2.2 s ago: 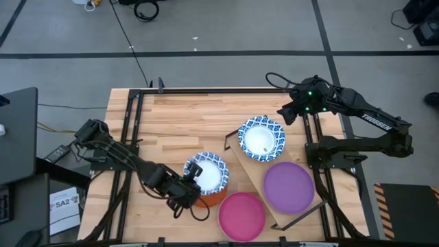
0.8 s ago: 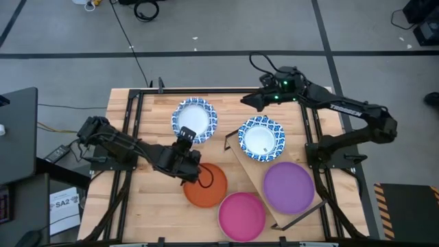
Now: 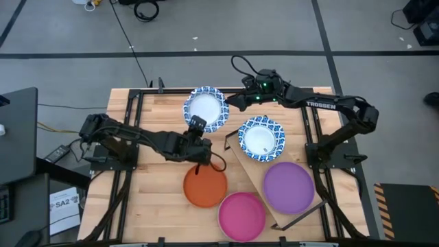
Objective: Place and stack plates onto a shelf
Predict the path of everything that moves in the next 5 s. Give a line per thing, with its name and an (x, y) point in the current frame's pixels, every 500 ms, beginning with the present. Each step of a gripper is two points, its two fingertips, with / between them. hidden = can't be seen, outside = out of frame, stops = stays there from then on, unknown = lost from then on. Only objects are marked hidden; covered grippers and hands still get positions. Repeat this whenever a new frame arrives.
blue patterned paper plate: (206, 110) (211, 108) (211, 108) (211, 108) (212, 107) (213, 102) (226, 101) (244, 108) (261, 121) (262, 126) (264, 132)
robot's left gripper: (201, 126)/(201, 126) (206, 125)/(206, 126) (207, 125)/(206, 126) (208, 125)/(207, 126) (210, 128)/(209, 131) (209, 134)/(209, 138) (200, 145)/(201, 150) (198, 148)/(199, 153) stops
robot's right gripper: (225, 101)/(227, 99) (224, 102)/(226, 100) (225, 101)/(225, 101) (225, 101)/(225, 101) (225, 101)/(225, 101) (227, 94)/(227, 94) (234, 88)/(234, 88) (260, 101)/(260, 100) (278, 117)/(278, 117) (280, 123)/(280, 123) (277, 123)/(277, 123)

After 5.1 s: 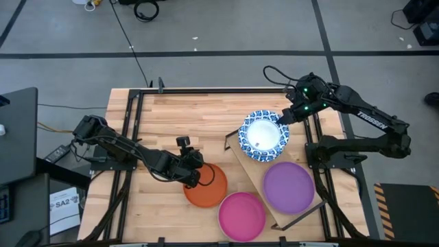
robot's left gripper: (199, 150)/(200, 154) (199, 150)/(200, 154) (199, 150)/(200, 154) (199, 150)/(200, 154) (199, 150)/(200, 154) (199, 150)/(200, 154) (199, 150)/(200, 154) (203, 151)/(204, 155) (223, 170)/(224, 175) (236, 183)/(236, 188) (237, 188)/(237, 192)
robot's right gripper: (276, 123)/(277, 123) (276, 121)/(277, 121) (275, 121)/(278, 120) (275, 119)/(279, 118) (272, 105)/(275, 104) (272, 108)/(276, 106) (269, 115)/(273, 112) (270, 114)/(274, 111) (271, 121)/(275, 117) (271, 128)/(274, 123) (271, 128)/(274, 123)

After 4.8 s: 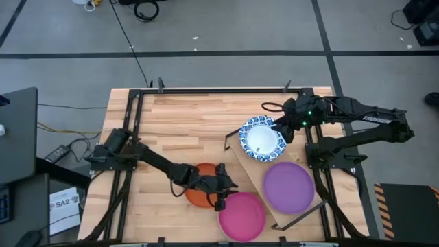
pink plate: (242, 217) (242, 217) (242, 217) (240, 216) (234, 217) (232, 211) (225, 200) (219, 187) (212, 175) (206, 162) (203, 146)
beige plate: (241, 217) (241, 217) (241, 217) (240, 216) (234, 217) (232, 211) (225, 200) (219, 187) (212, 175) (206, 163) (203, 147)
orange plate: (205, 185) (205, 185) (205, 185) (204, 185) (204, 180) (204, 179) (202, 177) stops
robot's left gripper: (238, 187)/(238, 191) (237, 188)/(237, 192) (235, 191)/(235, 196) (232, 191)/(233, 195) (233, 192)/(233, 193) (234, 186)/(234, 187) (227, 176)/(227, 177) (218, 167)/(218, 168) (211, 157)/(211, 158) (203, 141)/(203, 141) (195, 121)/(196, 121)
robot's right gripper: (271, 128)/(274, 123) (271, 128)/(274, 123) (272, 129)/(274, 123) (272, 129)/(274, 123) (272, 129)/(274, 123) (272, 129)/(274, 123) (272, 129)/(274, 124) (272, 129)/(274, 124) (269, 133)/(271, 128) (264, 129)/(266, 124) (258, 115)/(260, 111)

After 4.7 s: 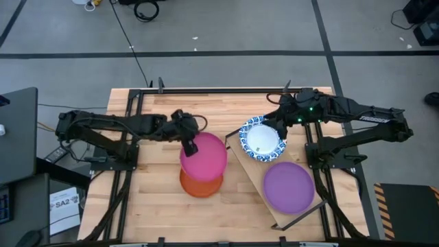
pink plate: (204, 157) (202, 139) (200, 121) (206, 108) (211, 103) (211, 102) (212, 102) (213, 101) (215, 100) stops
beige plate: (204, 158) (202, 140) (200, 123) (206, 109) (211, 104) (211, 103) (212, 103) (212, 102) (215, 102) (215, 102) (208, 104)
robot's left gripper: (199, 132)/(200, 133) (193, 114)/(193, 114) (190, 102)/(190, 102) (193, 89)/(193, 89) (195, 84)/(195, 85) (196, 83)/(196, 83) (196, 83)/(196, 83) (196, 83)/(196, 83) (197, 84)/(197, 84) (196, 84)/(196, 84) (192, 86)/(192, 87)
robot's right gripper: (262, 122)/(264, 117) (254, 115)/(257, 111) (244, 110)/(246, 105) (238, 100)/(241, 96) (233, 101)/(236, 98) (232, 102)/(235, 99) (232, 101)/(234, 99) (233, 99)/(234, 98) (236, 96)/(237, 96) (237, 94)/(237, 94) (238, 90)/(238, 90)

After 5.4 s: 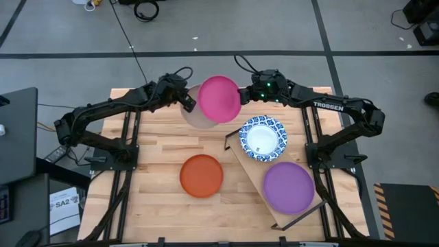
pink plate: (219, 99) (222, 96) (228, 94) (239, 118) (257, 150) (278, 171) (289, 179) (291, 183) (291, 185) stops
beige plate: (202, 106) (193, 115) (193, 126) stops
robot's left gripper: (188, 89)/(189, 90) (180, 97)/(181, 97) (181, 109)/(181, 109) stops
robot's right gripper: (238, 90)/(239, 90) (240, 88)/(241, 88) (246, 85)/(246, 85) (248, 107)/(248, 107) (261, 135)/(261, 134) (283, 154)/(283, 154) (296, 159)/(296, 159) (296, 160)/(296, 160) (297, 161)/(297, 160) (297, 162)/(297, 162) (298, 164)/(299, 163)

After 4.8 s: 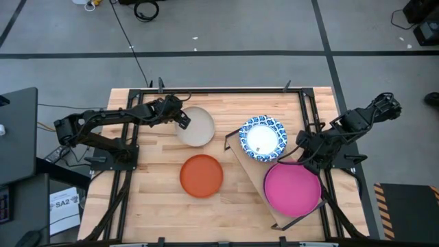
beige plate: (195, 126) (195, 126) (195, 126) (199, 122) (204, 111) (210, 98) (213, 92) (213, 90) (213, 89) stops
robot's left gripper: (182, 111)/(182, 111) (182, 111)/(182, 111) (182, 111)/(182, 111) (184, 108)/(184, 109) (190, 99)/(190, 99) (192, 86)/(192, 86) (193, 80)/(193, 80) stops
robot's right gripper: (298, 164)/(299, 163) (298, 165)/(299, 162) (298, 167)/(299, 161) (296, 163)/(297, 158) (292, 142)/(294, 136) (285, 104)/(289, 100) (266, 80)/(271, 76) (245, 80)/(251, 76) (232, 82)/(238, 78) (232, 79)/(238, 76) (234, 78)/(237, 76)

